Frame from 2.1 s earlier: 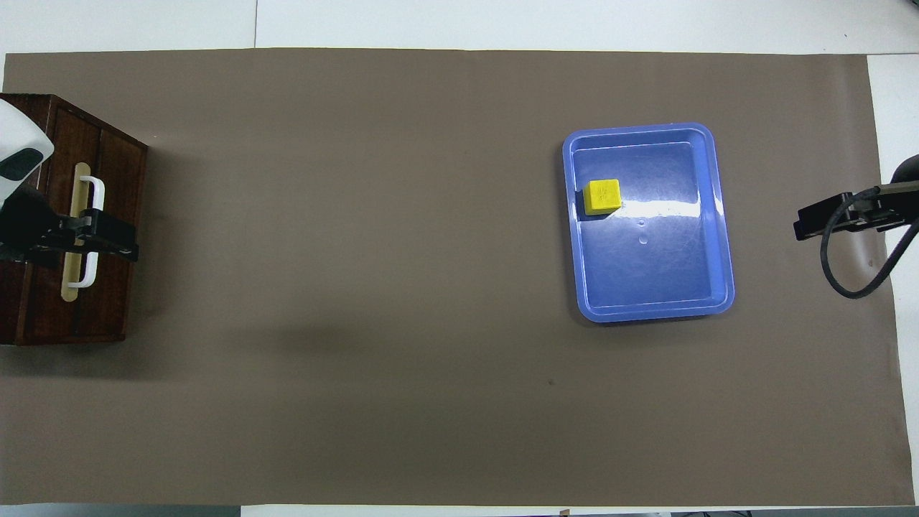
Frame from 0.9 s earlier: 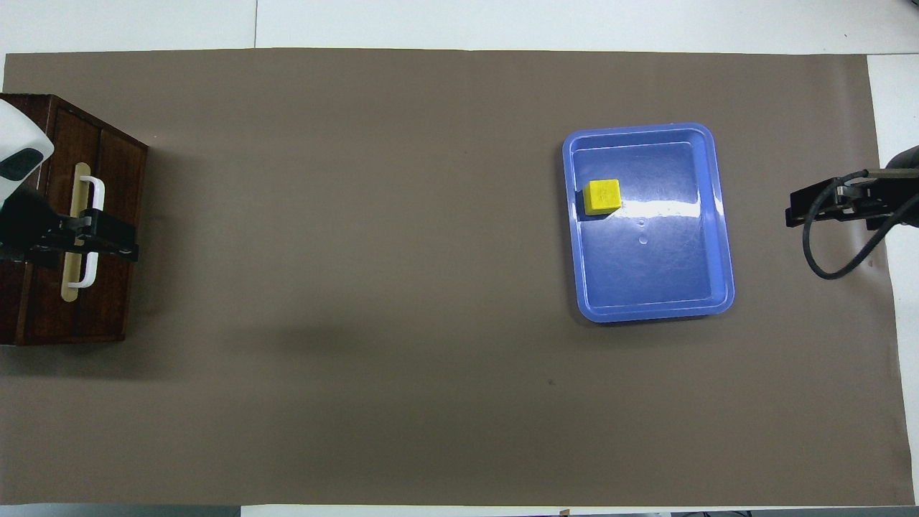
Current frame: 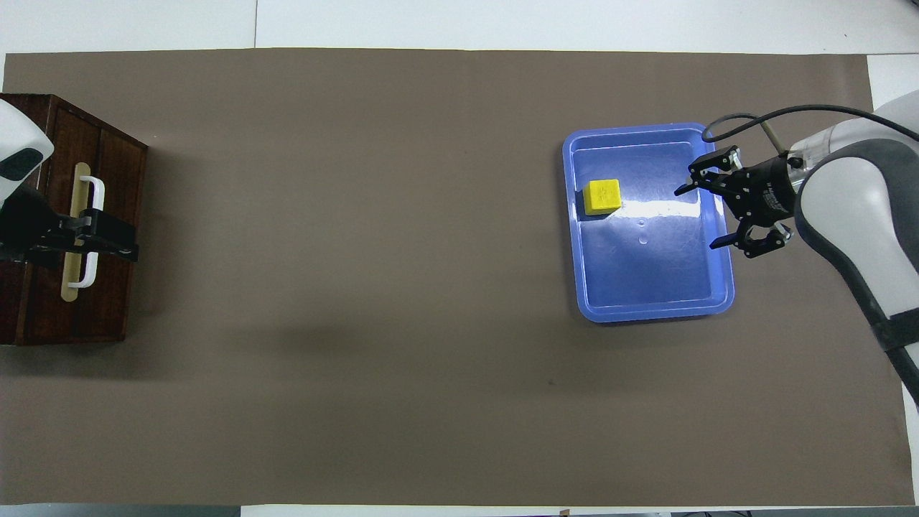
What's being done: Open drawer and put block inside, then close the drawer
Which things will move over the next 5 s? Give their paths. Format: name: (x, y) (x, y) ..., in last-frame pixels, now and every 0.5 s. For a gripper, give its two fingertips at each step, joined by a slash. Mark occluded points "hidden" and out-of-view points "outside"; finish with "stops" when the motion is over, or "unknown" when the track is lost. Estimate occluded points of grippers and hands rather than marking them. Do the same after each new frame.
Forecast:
yellow block: (602, 197) (602, 197) (602, 197) (602, 197) (602, 197) (602, 197) (603, 198) (604, 196) (605, 192) (578, 168) (515, 175)
robot's left gripper: (128, 253)/(52, 260) (128, 253)/(52, 260) (128, 253)/(52, 260) (128, 253)/(52, 260) (128, 253)/(52, 260) (128, 253)/(52, 260) (128, 253)/(52, 260) (122, 225)/(42, 224) (148, 216)/(76, 209) (147, 212)/(80, 202) (173, 210)/(108, 200)
robot's right gripper: (680, 246)/(657, 195) (642, 227)/(628, 177) (629, 222)/(617, 173) (624, 215)/(613, 166) (618, 219)/(608, 171) (610, 220)/(601, 175) (607, 214)/(600, 183) (609, 212)/(603, 184) (610, 197)/(603, 168) (555, 183)/(548, 150) (524, 191)/(518, 158)

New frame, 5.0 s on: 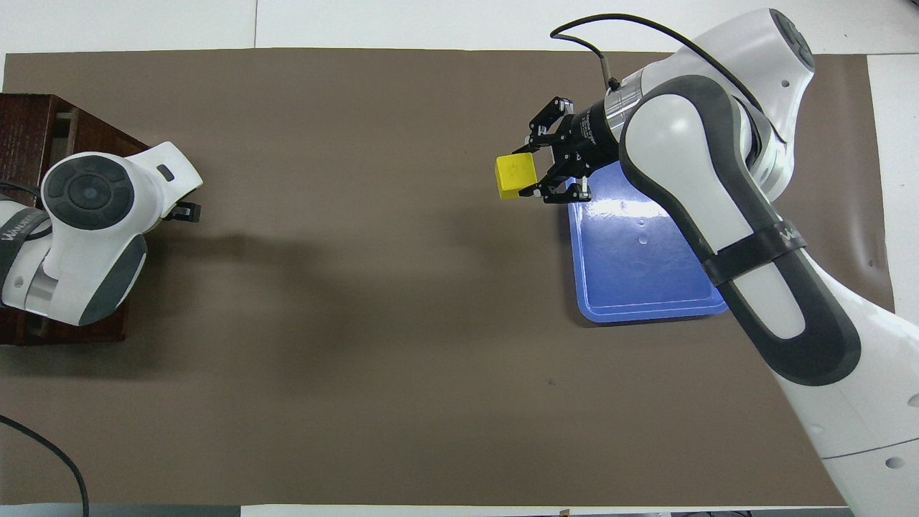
yellow block: (515, 175) (509, 178) (509, 178) (510, 176) (491, 181) (429, 200) (412, 205) (417, 200) (418, 202) (407, 203) (303, 196)
wooden drawer with white handle: (43, 230) (101, 230) stops
robot's left gripper: (173, 210)/(108, 200) (248, 214)/(188, 208) (250, 214)/(189, 209) (266, 179)/(206, 207) (297, 167)/(280, 231) (366, 157)/(375, 221) (388, 179)/(398, 239) (401, 185)/(411, 234) (403, 189)/(409, 226) (396, 192)/(403, 229) (215, 159)/(221, 202)
robot's right gripper: (524, 191)/(518, 158) (516, 193)/(510, 160) (517, 192)/(511, 159) (518, 192)/(512, 158) (507, 195)/(501, 161) (427, 222)/(423, 187) (421, 219)/(417, 184) (422, 218)/(418, 183) (424, 222)/(419, 186) (438, 221)/(432, 161) (481, 195)/(477, 132)

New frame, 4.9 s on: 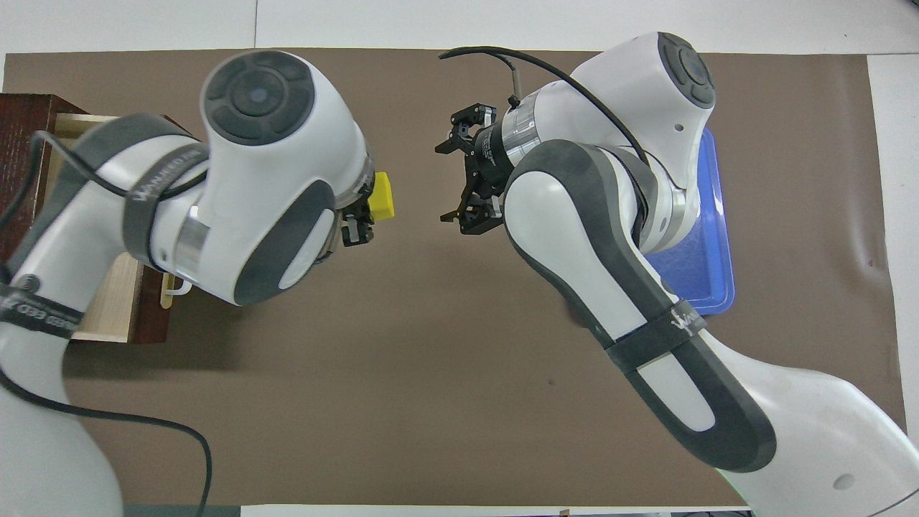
yellow block: (373, 198) (111, 189) (87, 213) (105, 238) (115, 249) (115, 250) hidden hidden hidden hidden hidden
wooden drawer with white handle: (108, 230) (108, 230) (108, 230) (108, 230) (108, 230) (108, 230) (80, 230) (41, 230) (32, 230) stops
robot's left gripper: (292, 163)/(299, 204) (84, 170)/(81, 213) (77, 207)/(76, 245) (107, 226)/(106, 261) (99, 190)/(95, 254) (187, 190)/(183, 250) (152, 188)/(147, 248) (67, 186)/(61, 247) (64, 183)/(54, 245) (65, 196)/(8, 250) (123, 227)/(45, 242)
robot's right gripper: (458, 207)/(454, 144) (563, 190)/(545, 127) (685, 202)/(634, 162) (837, 195)/(761, 192) outside/(836, 223) (894, 221)/(815, 228) (890, 222)/(813, 228) stops

